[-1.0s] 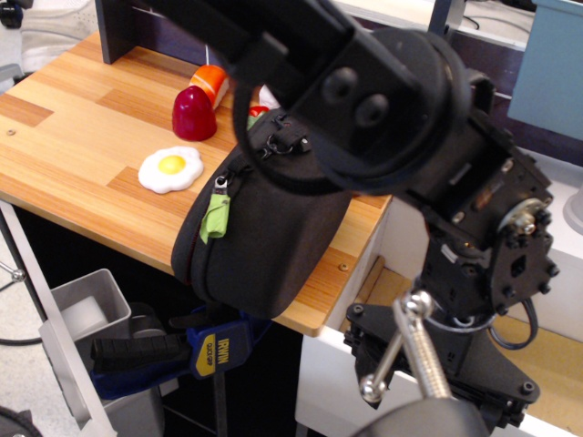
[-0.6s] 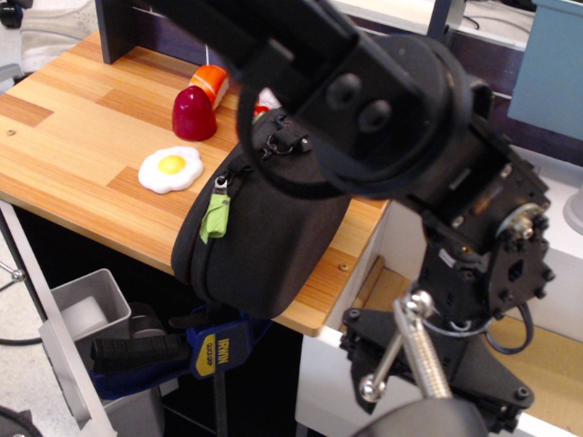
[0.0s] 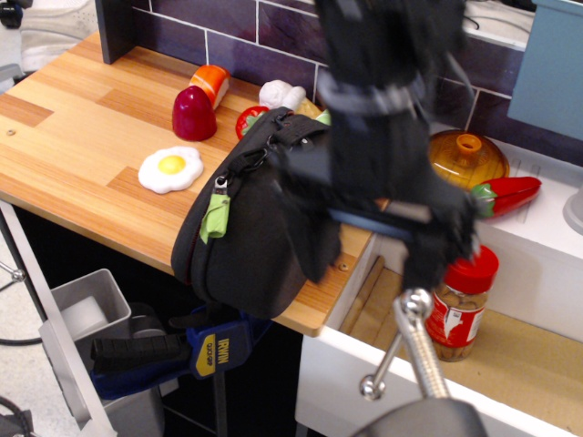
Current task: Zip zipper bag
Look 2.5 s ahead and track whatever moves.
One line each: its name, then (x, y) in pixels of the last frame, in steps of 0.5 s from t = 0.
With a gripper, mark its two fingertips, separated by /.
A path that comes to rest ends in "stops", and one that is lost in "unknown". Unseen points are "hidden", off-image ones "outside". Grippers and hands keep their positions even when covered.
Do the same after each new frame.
black robot gripper: (314, 279)/(414, 305) (221, 228)/(316, 256) (193, 220)/(274, 242) (191, 229)/(266, 249) (189, 237)/(257, 255) (195, 241)/(233, 251)

